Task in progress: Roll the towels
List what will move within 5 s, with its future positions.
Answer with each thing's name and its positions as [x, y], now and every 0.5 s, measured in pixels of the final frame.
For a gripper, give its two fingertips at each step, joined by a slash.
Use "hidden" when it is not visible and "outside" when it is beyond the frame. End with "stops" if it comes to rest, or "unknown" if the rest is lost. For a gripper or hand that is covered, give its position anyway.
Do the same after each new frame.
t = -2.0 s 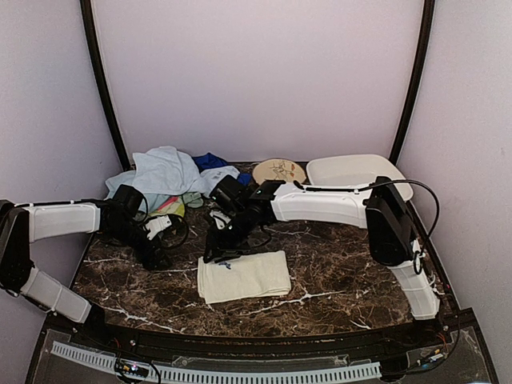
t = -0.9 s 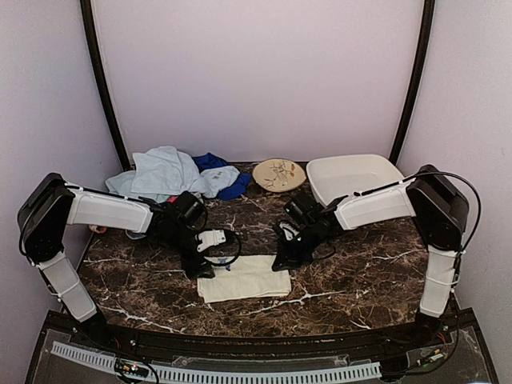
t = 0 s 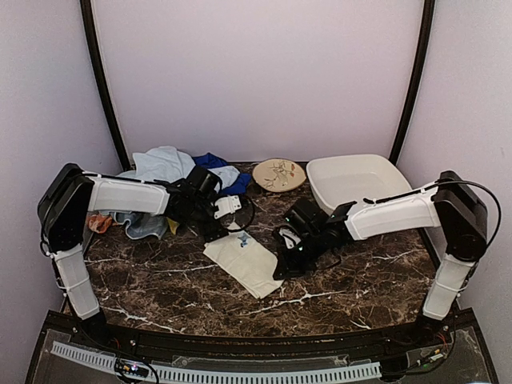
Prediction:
robot's left gripper: [217, 206]/[226, 234] [181, 197]/[193, 222] [184, 223]/[193, 248] [222, 249]/[223, 276] [254, 258]/[252, 286] [248, 277]/[245, 296] [227, 264]/[224, 289] [211, 239]/[213, 261] [231, 258]/[230, 274] [230, 262]/[231, 277] [224, 266]/[227, 283]
robot's right gripper: [275, 277]/[275, 277] [233, 244]/[233, 244] [232, 247]/[232, 247] [239, 215]/[241, 216] [252, 217]/[253, 218] [251, 199]/[251, 199] [241, 233]/[241, 234] [254, 230]/[259, 231] [278, 206]/[287, 203] [271, 278]/[274, 262] [259, 304]/[257, 291]

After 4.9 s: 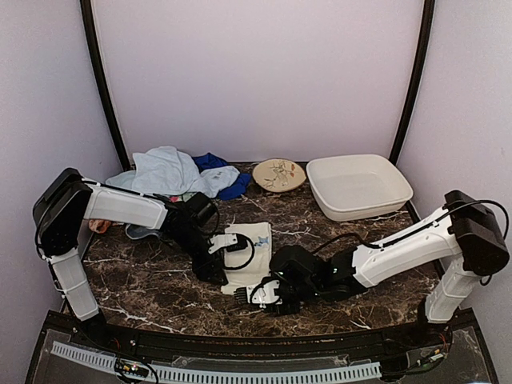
cream towel with blue motif: [247, 259] [247, 259] [243, 247] [244, 253] [245, 253] [245, 248] [245, 250] [245, 253] [245, 253] [243, 248] [242, 244]
robot's left gripper: [224, 268]/[226, 284] [211, 257]/[215, 275] [202, 254]/[203, 274] [220, 258]/[218, 280] [228, 271]/[227, 280] [228, 266]/[228, 267] [229, 274]/[229, 274] [234, 276]/[234, 277] [233, 279]/[233, 279] [228, 274]/[228, 281] [201, 254]/[201, 269]
robot's right gripper: [260, 306]/[258, 292] [258, 295]/[257, 290] [245, 265]/[245, 265] [249, 279]/[249, 278] [249, 278]/[249, 278] [256, 271]/[260, 269] [280, 231]/[303, 212] [264, 290]/[267, 260] [251, 294]/[248, 278] [248, 277]/[248, 274] [244, 267]/[244, 266]

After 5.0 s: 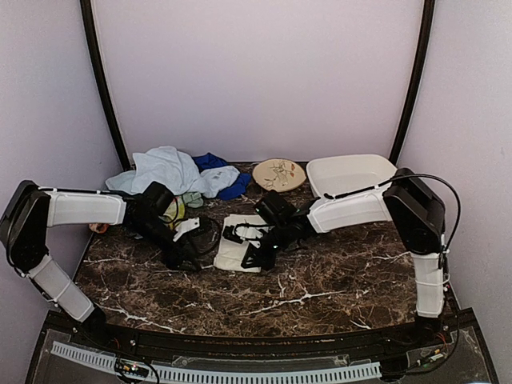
cream towel with blue motif: [242, 244] [244, 245] [246, 245] [245, 247] [244, 252] [243, 256] [241, 260] [240, 259] [239, 256] [238, 253] [239, 251]
robot's left gripper: [200, 255]/[200, 270] [226, 254]/[223, 275] [230, 259]/[227, 276] [230, 265]/[230, 268] [224, 284]/[223, 286] [226, 283]/[226, 285] [227, 284]/[227, 285] [226, 284]/[226, 285] [225, 278]/[223, 284] [200, 250]/[199, 265] [219, 259]/[215, 278]
robot's right gripper: [244, 266]/[244, 266] [245, 267]/[245, 267] [245, 267]/[246, 267] [248, 256]/[254, 257] [293, 198]/[320, 189] [278, 261]/[292, 232] [262, 300]/[260, 278] [240, 297]/[237, 282] [240, 285]/[240, 279] [235, 266]/[235, 264] [241, 264]/[241, 263]

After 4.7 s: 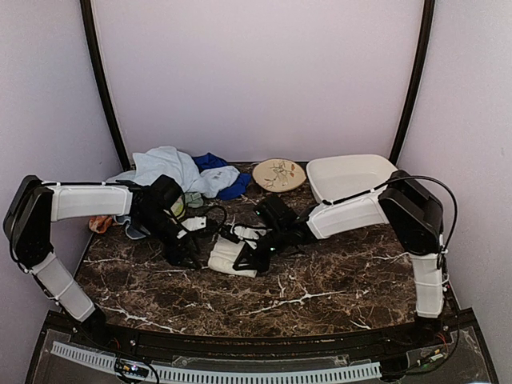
robot's left gripper: [201, 253]/[200, 268] [227, 257]/[224, 276] [231, 257]/[229, 271] [232, 262]/[232, 265] [228, 272]/[228, 274] [229, 274]/[229, 275] [229, 273]/[229, 275] [213, 254]/[212, 266] [207, 240]/[205, 256] [223, 248]/[219, 267] [235, 246]/[232, 261]
robot's right gripper: [236, 267]/[237, 266] [242, 264]/[243, 264] [243, 262]/[243, 262] [260, 245]/[265, 242] [277, 259]/[283, 244] [250, 289]/[248, 274] [239, 281]/[237, 271] [239, 269]/[239, 267] [235, 256]/[236, 254] [241, 253]/[242, 253] [243, 252]/[243, 252]

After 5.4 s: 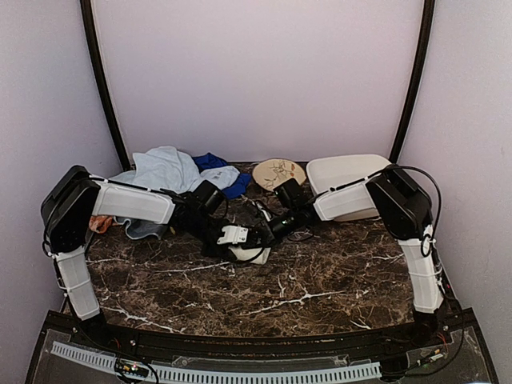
cream towel with blue motif: [247, 248] [249, 251] [244, 262] [244, 267] [244, 267] [243, 266] [241, 262] [239, 255] [240, 252] [245, 253] [249, 251]
robot's left gripper: [237, 247]/[234, 259] [240, 251]/[240, 254] [233, 267]/[232, 270] [236, 270]/[235, 272] [236, 271]/[235, 273] [236, 270]/[234, 275] [208, 258]/[208, 268] [206, 244]/[206, 264] [228, 243]/[226, 267] [238, 240]/[236, 260] [242, 251]/[241, 259]
robot's right gripper: [244, 247]/[246, 248] [270, 235]/[275, 234] [311, 183]/[339, 173] [291, 270]/[301, 243] [250, 288]/[249, 263] [244, 278]/[243, 265] [241, 267]/[242, 260] [237, 255]/[238, 251] [241, 254]/[242, 252] [244, 253]/[246, 251] [263, 238]/[272, 232]

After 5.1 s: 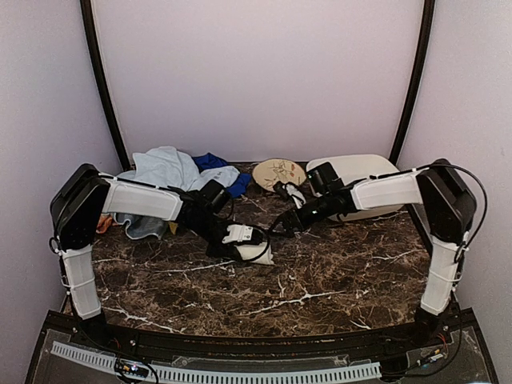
cream towel with blue motif: [250, 251] [245, 249] [244, 245] [243, 241] [243, 239] [241, 242] [241, 243] [240, 242] [238, 243] [242, 239] [256, 223]
robot's left gripper: [242, 252]/[240, 260] [236, 254]/[236, 259] [241, 234]/[241, 237] [238, 239]/[238, 242] [238, 240]/[238, 242] [235, 242]/[236, 244] [236, 244]/[236, 246] [238, 244]/[238, 244] [237, 243]/[237, 243] [237, 244]/[236, 243] [206, 198]/[213, 199]
robot's right gripper: [268, 234]/[281, 225] [292, 205]/[310, 189] [271, 234]/[284, 203] [260, 248]/[263, 218] [254, 261]/[252, 237] [247, 258]/[245, 234] [250, 249]/[249, 225] [251, 243]/[249, 224] [249, 242]/[246, 222] [245, 233]/[243, 224] [273, 210]/[274, 201]

